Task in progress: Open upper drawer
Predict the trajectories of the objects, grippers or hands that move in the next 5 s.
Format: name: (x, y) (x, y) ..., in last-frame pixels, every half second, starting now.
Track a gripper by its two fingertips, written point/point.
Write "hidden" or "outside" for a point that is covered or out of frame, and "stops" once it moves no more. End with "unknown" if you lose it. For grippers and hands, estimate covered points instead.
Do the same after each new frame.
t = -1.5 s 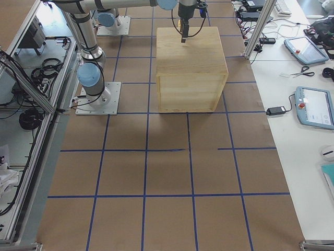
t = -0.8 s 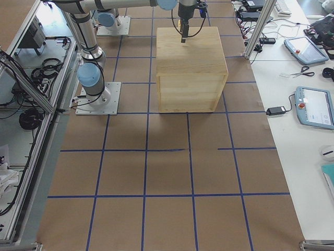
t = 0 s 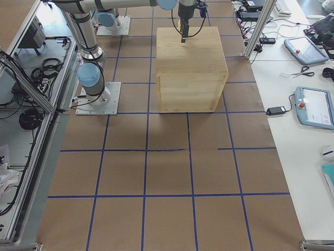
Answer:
robot's left gripper: outside outside (191, 9)/(194, 13) (190, 24)/(194, 25) (186, 30)/(189, 32) (187, 34)/(190, 35) (187, 35)/(190, 37) (187, 36)/(190, 38) (187, 35)/(190, 38) (188, 31)/(191, 35) (188, 28)/(190, 33)

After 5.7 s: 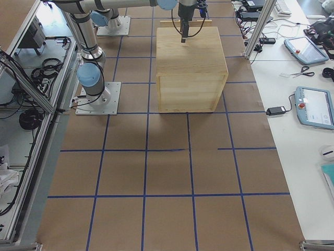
wooden upper drawer: (187, 39) (186, 35) (186, 31) (186, 27) (185, 26) stops
robot's left gripper: (188, 22)/(189, 27) (188, 17)/(190, 22) (189, 16)/(191, 21) (189, 12)/(191, 17) (189, 7)/(190, 12) outside outside outside outside stops

